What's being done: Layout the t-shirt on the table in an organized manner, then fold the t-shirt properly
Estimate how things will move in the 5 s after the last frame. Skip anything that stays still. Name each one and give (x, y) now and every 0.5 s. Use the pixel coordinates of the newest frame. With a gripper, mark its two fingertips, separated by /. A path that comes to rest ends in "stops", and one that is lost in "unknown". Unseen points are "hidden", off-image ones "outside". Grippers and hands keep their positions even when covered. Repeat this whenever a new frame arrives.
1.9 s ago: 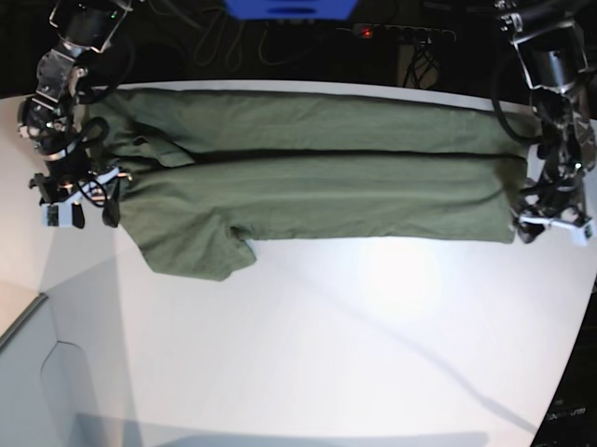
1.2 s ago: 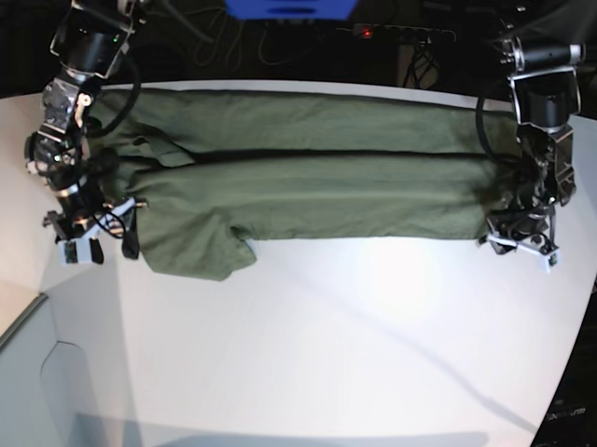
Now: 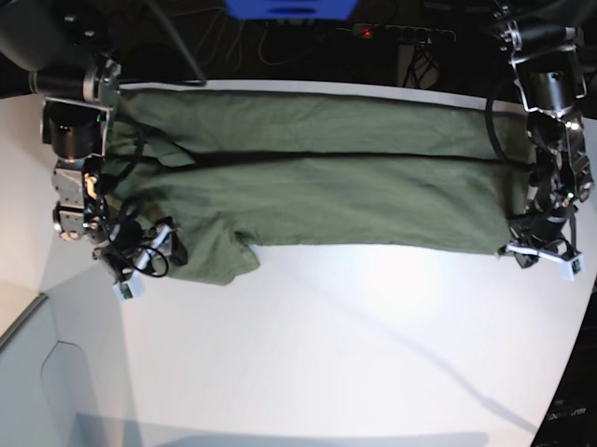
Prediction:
green t-shirt: (305, 175) (308, 182) (312, 201) (312, 187) (310, 167) (308, 160) (308, 160) (314, 154) (323, 160) (319, 156) (317, 155)
robot's left gripper: (525, 263)/(523, 263) (527, 279)/(526, 280) (534, 324)/(533, 325) (534, 290)/(533, 291) (554, 248)/(553, 249) (549, 206)/(548, 207) (546, 199)/(545, 200) (576, 210)/(575, 211) (579, 273)/(578, 274) (568, 215)/(567, 216) (576, 182)/(575, 183)
robot's right gripper: (184, 256)/(158, 263) (169, 278)/(167, 279) (178, 323)/(176, 323) (138, 274)/(136, 275) (126, 221)/(124, 222) (143, 168)/(141, 169) (153, 152)/(151, 153) (155, 152)/(153, 152) (155, 160)/(153, 161) (160, 148)/(158, 149) (164, 142)/(162, 143)

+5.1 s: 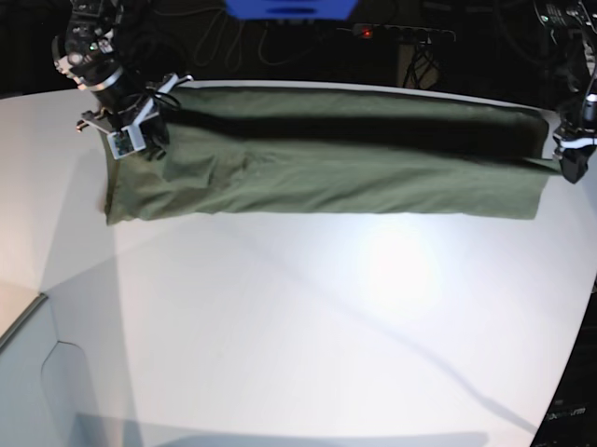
green t-shirt: (317, 155) (317, 155) (317, 155) (317, 155) (317, 155) (316, 156) (314, 160) (275, 164) (253, 164) (249, 164) (247, 164)
robot's left gripper: (574, 178)/(574, 178) (545, 160)/(544, 161) (558, 151)/(547, 164) (562, 162)/(551, 175) (545, 158)/(532, 170) (515, 165)/(509, 169) (518, 184)/(516, 185) (421, 207)/(418, 207) (294, 159)/(291, 158) (292, 181)/(290, 180) (279, 174)/(272, 171)
robot's right gripper: (164, 142)/(162, 143) (164, 138)/(162, 138) (141, 143)/(107, 152) (184, 139)/(150, 147) (189, 138)/(157, 145) (190, 142)/(158, 149) (188, 153)/(157, 159) stops

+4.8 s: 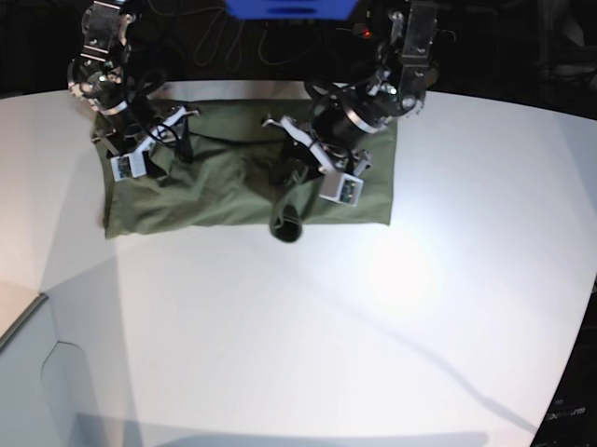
green t-shirt: (247, 165) (246, 164) (245, 164) (245, 164) (245, 164) (248, 164) (250, 163) (265, 161) (292, 164) (308, 166) (314, 167)
robot's left gripper: (278, 181)/(275, 180) (288, 191)/(260, 182) (369, 190)/(340, 183) (392, 177)/(366, 176) (392, 182)/(367, 182) (392, 182)/(367, 181) (392, 181)/(367, 180) (392, 181)/(366, 180) (392, 180)/(366, 180) (394, 177)/(368, 176) (440, 181)/(414, 183)
robot's right gripper: (187, 157)/(157, 163) (187, 157)/(157, 163) (186, 164)/(156, 170) (140, 191)/(109, 193) (131, 182)/(103, 180) (140, 179)/(122, 180) (141, 179)/(137, 179) (134, 207)/(129, 208) (264, 189)/(260, 191) (367, 165)/(363, 169) (361, 185)/(357, 189)

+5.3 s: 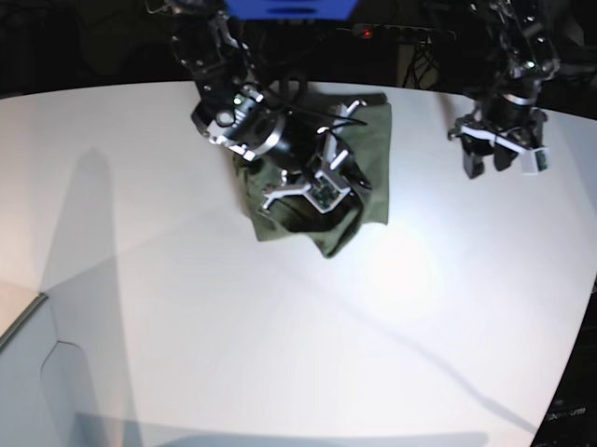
green t-shirt: (315, 167) (328, 169) (333, 167) (333, 167) (333, 167) (333, 167) (333, 167) (333, 167) (333, 166) (335, 165) (337, 163)
robot's left gripper: (495, 167)/(471, 173) (499, 165)/(475, 172) (501, 163)/(477, 169) (506, 167)/(481, 172) (526, 171)/(502, 178) (549, 169)/(526, 177) (549, 168)/(526, 176) (549, 168)/(526, 176) (550, 175)/(527, 184) stops
robot's right gripper: (366, 187)/(362, 191) (392, 186)/(388, 190) (415, 189)/(392, 218) (327, 197)/(296, 217) (386, 100)/(364, 128) (385, 111)/(364, 140) (371, 137)/(348, 163) (369, 131)/(348, 154) (373, 134)/(371, 136) (414, 102)/(412, 104) (417, 84)/(400, 116)

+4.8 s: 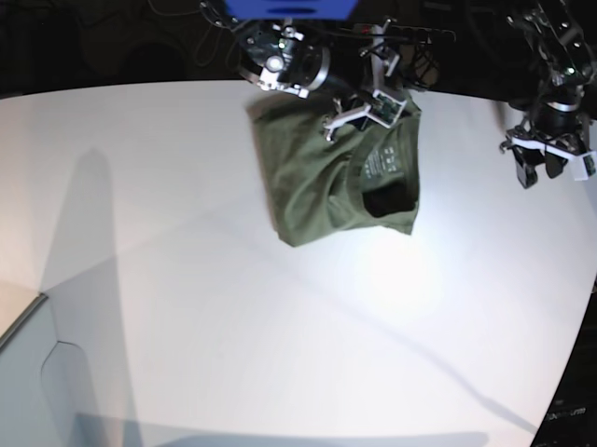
robot's left gripper: (550, 174)/(527, 183) (549, 193)/(524, 204) (459, 211)/(424, 216) (465, 196)/(438, 208) (499, 191)/(473, 206) (459, 237)/(431, 248) (429, 226)/(407, 234) (417, 231)/(415, 232) (440, 228)/(438, 229) (467, 207)/(440, 222) (409, 162)/(382, 174)
robot's right gripper: (426, 84)/(412, 109) (379, 126)/(355, 157) (356, 138)/(330, 167) (325, 147)/(298, 174) (315, 156)/(287, 181) (311, 163)/(283, 187) (311, 162)/(282, 187) (311, 162)/(282, 187) (310, 155)/(283, 179) stops

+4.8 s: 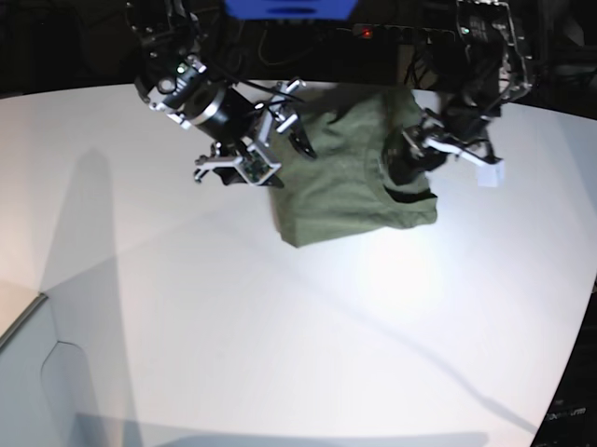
green t-shirt: (344, 164) (339, 168) (328, 177) (300, 188) (272, 188) (256, 188) (247, 190) stops
robot's left gripper: (429, 165)/(401, 179) (398, 166)/(369, 178) (372, 185)/(367, 186) (327, 214)/(322, 209) (282, 225)/(281, 218) (246, 224)/(246, 216) (237, 255)/(239, 225) (248, 311)/(244, 278) (435, 257)/(435, 257) (486, 69)/(486, 69) (463, 19)/(463, 19)
robot's right gripper: (310, 156)/(282, 181) (310, 151)/(283, 175) (283, 164)/(253, 186) (225, 178)/(194, 195) (164, 186)/(132, 193) (150, 181)/(118, 185) (151, 183)/(119, 186) (151, 183)/(119, 186) (135, 159)/(132, 159) (149, 54)/(148, 55) (194, 17)/(193, 17)

